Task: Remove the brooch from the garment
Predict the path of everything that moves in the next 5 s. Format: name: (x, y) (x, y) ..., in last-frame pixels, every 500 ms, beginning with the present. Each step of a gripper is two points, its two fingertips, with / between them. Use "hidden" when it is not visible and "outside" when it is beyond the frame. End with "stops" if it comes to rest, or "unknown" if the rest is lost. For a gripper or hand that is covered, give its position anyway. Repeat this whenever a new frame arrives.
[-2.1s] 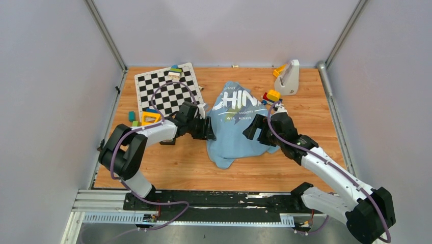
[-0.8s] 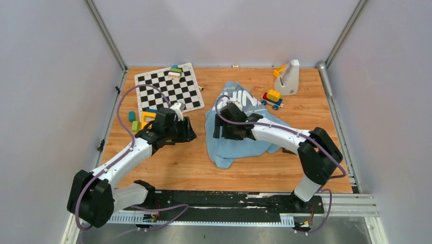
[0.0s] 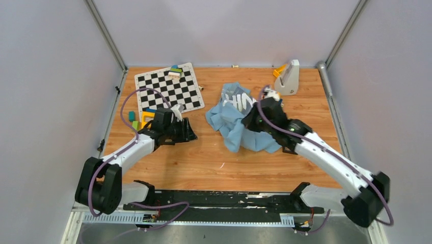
blue printed T-shirt: (243, 121) (248, 119) (250, 121) (248, 119) (240, 80) (235, 107) (239, 127) (236, 132) stops
robot's left gripper: (190, 138)/(197, 137) (203, 134)/(211, 133) (210, 123)/(218, 119) (208, 109)/(208, 109) (184, 44)/(184, 44) (181, 94)/(181, 94) (199, 164)/(199, 164) (194, 150)/(209, 156) (187, 132)/(196, 133) stops
robot's right gripper: (243, 121)/(244, 122) (270, 120)/(271, 120) (269, 126)/(270, 126) (272, 122)/(273, 122) (278, 47)/(279, 47) (271, 109)/(271, 110) (269, 144)/(271, 145) (246, 135)/(261, 138) (227, 139)/(240, 139) (203, 149)/(214, 147) (204, 150)/(204, 150)

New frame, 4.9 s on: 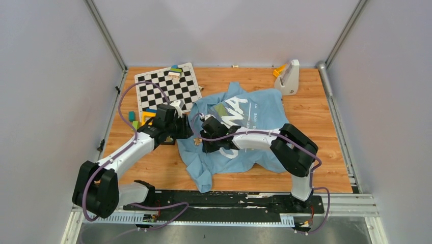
small gold brooch: (198, 141) (203, 149) (205, 149) (207, 150) (209, 150) (209, 150) (208, 148) (206, 143) (204, 146) stops
robot's left gripper: (187, 133)/(193, 133) (195, 137)/(201, 137) (199, 146)/(203, 146) (207, 149)/(208, 149) (207, 145)/(207, 145) (200, 143)/(200, 143) (199, 140)/(199, 140) (201, 138)/(203, 138) (202, 135)/(205, 136) (204, 139)/(207, 139) (207, 144)/(207, 144)
robot's right gripper: (204, 150)/(206, 150) (211, 151)/(212, 151) (213, 151)/(214, 151) (214, 151)/(214, 151) (218, 152)/(224, 152) (209, 148)/(220, 147) (214, 150)/(215, 150) (211, 143)/(212, 143) (209, 147)/(210, 146) stops

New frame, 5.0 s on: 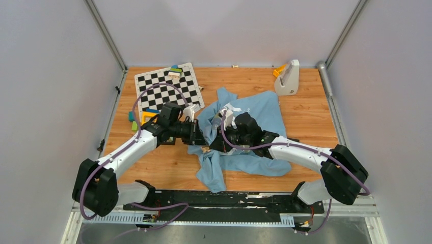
small gold brooch: (205, 148) (201, 146) (201, 142) (202, 142) (204, 142) (204, 144) (204, 146) (204, 146) (203, 143) (203, 141) (203, 140)
robot's left gripper: (207, 144)/(207, 144) (202, 141)/(202, 141) (202, 138)/(202, 138) (204, 137)/(206, 137) (201, 138)/(204, 138) (199, 136)/(205, 137) (204, 140)/(206, 140) (206, 140)/(206, 140) (203, 136)/(203, 136) (202, 134)/(202, 134) (202, 132)/(202, 132)
robot's right gripper: (210, 147)/(211, 146) (208, 148)/(212, 145) (204, 146)/(210, 144) (207, 142)/(207, 142) (209, 142)/(209, 142) (209, 145)/(210, 145) (209, 148)/(210, 147) (208, 147)/(210, 146) (205, 139)/(213, 139) (197, 136)/(209, 139) (201, 132)/(209, 136)

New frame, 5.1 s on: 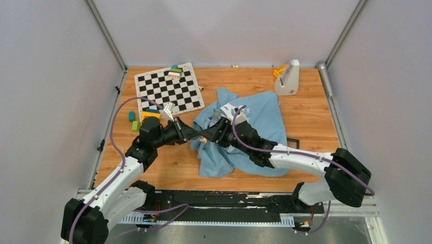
small gold brooch: (203, 140) (203, 140) (201, 138) (197, 136) (193, 134) (187, 139) (181, 138) (199, 138) (204, 137) stops
robot's left gripper: (202, 132)/(202, 132) (203, 131)/(203, 131) (202, 131)/(202, 131) (195, 130)/(195, 130) (191, 129)/(191, 129) (184, 134)/(184, 134) (179, 132)/(179, 132) (196, 132)/(196, 132) (202, 131)/(202, 131) stops
robot's right gripper: (201, 132)/(209, 136) (203, 136)/(210, 138) (205, 136)/(210, 138) (206, 139)/(214, 140) (201, 141)/(209, 139) (206, 136)/(207, 135) (212, 137)/(223, 135) (208, 138)/(216, 134) (205, 138)/(211, 134) (205, 136)/(209, 133) (204, 135)/(206, 134)

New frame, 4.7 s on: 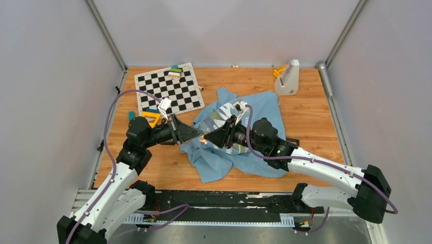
blue printed T-shirt: (238, 134) (238, 134) (238, 134) (238, 134) (226, 133) (218, 134) stops
small gold brooch: (205, 140) (205, 140) (205, 141) (213, 147) (198, 139) (199, 130) (211, 134) (214, 136) stops
black square display box: (168, 137) hidden hidden hidden (159, 134) hidden hidden hidden hidden hidden hidden
robot's left gripper: (203, 132)/(203, 132) (203, 133)/(203, 133) (202, 133)/(202, 133) (212, 142)/(212, 142) (201, 138)/(201, 138) (201, 127)/(201, 127) (213, 132)/(213, 132) stops
robot's right gripper: (205, 135)/(208, 133) (203, 136)/(207, 134) (209, 134)/(217, 129) (252, 122)/(268, 127) (276, 130)/(292, 143) (289, 134)/(304, 149) (290, 137)/(305, 152) (288, 129)/(296, 147) (289, 132)/(292, 151) (288, 137)/(287, 155) (289, 135)/(287, 153)

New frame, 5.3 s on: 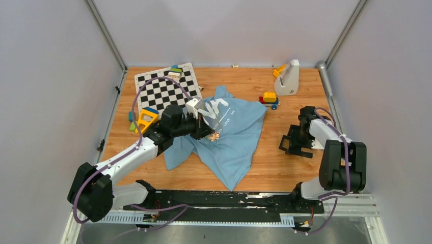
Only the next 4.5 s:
small gold brooch: (214, 137) (215, 137) (219, 139) (225, 140) (221, 140) (213, 138) (213, 134) (219, 135) (222, 136) (224, 138)
black square display box: (288, 144) (284, 130) (261, 125) (239, 136) (233, 136) (232, 137) (229, 139) (225, 142) (224, 143) (222, 145)
robot's left gripper: (214, 131)/(214, 131) (214, 132)/(214, 132) (219, 133)/(219, 133) (225, 134)/(225, 134) (222, 135)/(222, 135) (213, 134)/(213, 134) (215, 135)/(215, 135) (219, 133)/(219, 133) (221, 135)/(221, 135) (223, 136)/(223, 136)
robot's right gripper: (289, 136)/(287, 153) (283, 124)/(288, 138) (249, 123)/(257, 129) (234, 135)/(243, 137) (232, 136)/(241, 137) (232, 135)/(239, 138) (231, 133)/(236, 139) (229, 137)/(233, 143) (229, 137)/(232, 144) (227, 139)/(230, 146)

